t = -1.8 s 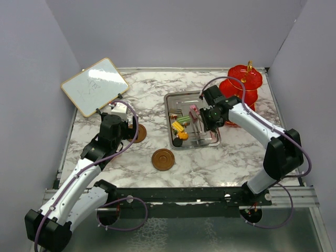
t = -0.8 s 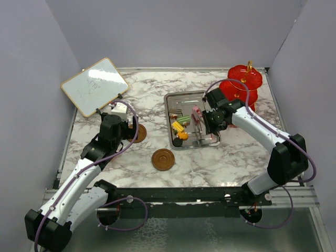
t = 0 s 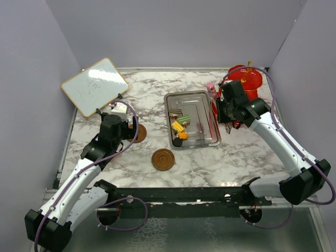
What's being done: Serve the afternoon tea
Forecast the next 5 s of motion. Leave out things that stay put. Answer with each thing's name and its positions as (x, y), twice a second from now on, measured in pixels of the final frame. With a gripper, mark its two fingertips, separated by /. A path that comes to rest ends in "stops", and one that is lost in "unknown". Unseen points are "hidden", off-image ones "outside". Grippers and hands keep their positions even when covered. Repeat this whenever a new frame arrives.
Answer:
metal tongs: (220, 109) (225, 108) (230, 106) (233, 105) (234, 104) (234, 104) (233, 104) (230, 107) (224, 110) (216, 118) (205, 128)
pink cake slice: (212, 88) (218, 88) (225, 87) (229, 87) stops
robot's right gripper: (219, 119)/(224, 118) (229, 115)/(234, 115) (230, 114)/(235, 114) (232, 112)/(236, 113) (232, 111)/(237, 111) (230, 111)/(238, 112) (230, 110)/(238, 111) (226, 114)/(233, 115) (220, 119)/(225, 120) (213, 125)/(218, 124) (203, 139)/(208, 137)

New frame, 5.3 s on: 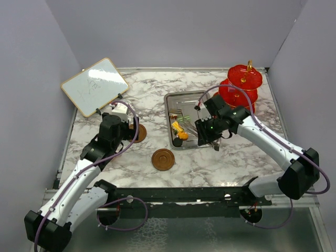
metal tongs: (200, 134) (194, 136) (191, 137) (190, 136) (188, 136) (187, 135) (187, 135) (188, 134) (188, 131) (189, 128) (190, 127)
yellow cake slice: (177, 127) (177, 127) (177, 127) (177, 127) (176, 127) (175, 126) (174, 125) (173, 123) (174, 121) stops
robot's right gripper: (199, 144)/(204, 142) (196, 145)/(200, 143) (193, 146)/(199, 142) (193, 148)/(199, 143) (191, 146)/(197, 141) (193, 141)/(197, 138) (189, 141)/(193, 138) (192, 142)/(195, 140) (192, 141)/(196, 139) (191, 135)/(196, 132) (192, 136)/(198, 133)

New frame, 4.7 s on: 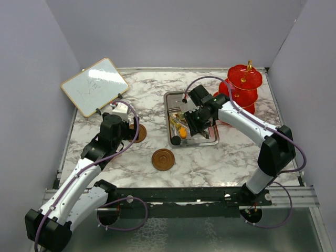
metal tongs: (190, 127) (190, 128) (190, 128) (190, 129) (191, 130) (190, 131) (190, 128) (211, 125) (234, 125) (254, 118) (251, 107)
yellow cake slice: (175, 119) (175, 119) (175, 119) (175, 120) (175, 122) (174, 122) (173, 117) (198, 105) (229, 102) (253, 98) (249, 92)
robot's right gripper: (192, 135)/(197, 132) (193, 137)/(198, 134) (193, 137)/(197, 135) (193, 137)/(197, 135) (194, 140)/(197, 138) (192, 140)/(197, 138) (193, 137)/(196, 135) (209, 133)/(214, 132) (232, 133)/(236, 134) (248, 125)/(253, 127) (245, 113)/(249, 115)

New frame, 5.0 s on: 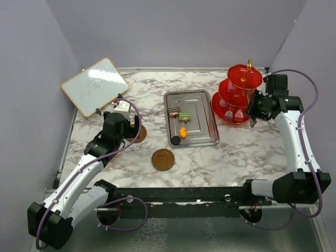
metal tongs: (251, 107) (250, 107) (249, 107) (248, 108) (250, 112) (248, 121) (238, 124) (225, 122) (207, 125) (198, 120) (192, 118)
robot's right gripper: (245, 113)/(249, 115) (244, 114)/(248, 115) (242, 113)/(248, 115) (242, 113)/(249, 115) (244, 116)/(251, 118) (242, 128)/(248, 131) (235, 130)/(239, 132) (223, 131)/(226, 132) (206, 134)/(211, 134) (199, 130)/(204, 127) (192, 125)/(195, 121)

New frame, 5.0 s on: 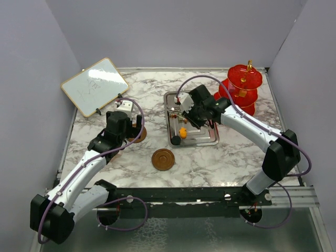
metal tongs: (191, 118) (189, 120) (189, 119) (189, 118) (187, 114) (188, 106) (190, 99) (190, 97) (192, 98) (195, 100) (196, 100)
chocolate cake slice: (174, 111) (174, 111) (174, 111) (174, 111) (174, 108) (177, 103) (180, 97) stops
robot's right gripper: (192, 125)/(195, 121) (193, 127)/(196, 121) (194, 124)/(197, 118) (194, 125)/(197, 119) (192, 121)/(195, 118) (190, 114)/(192, 112) (191, 108)/(195, 106) (191, 105)/(197, 102) (195, 101)/(201, 98) (199, 110)/(205, 106) (197, 108)/(203, 105)

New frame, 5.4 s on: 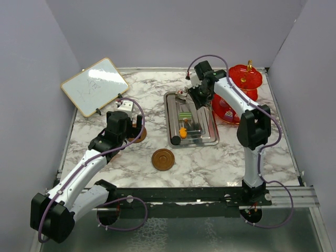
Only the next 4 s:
metal tongs: (195, 101) (194, 102) (201, 115) (208, 128) (212, 135) (212, 133) (212, 133) (216, 125) (228, 116)
chocolate cake slice: (181, 96) (182, 95) (190, 106) (199, 116) (203, 122) (203, 122) (203, 122) (206, 112) (220, 99)
robot's right gripper: (197, 109)/(202, 105) (197, 111)/(201, 108) (207, 121)/(211, 120) (214, 142)/(218, 142) (212, 143)/(218, 143) (211, 143)/(218, 142) (212, 140)/(218, 139) (215, 138)/(219, 137) (226, 124)/(231, 124)

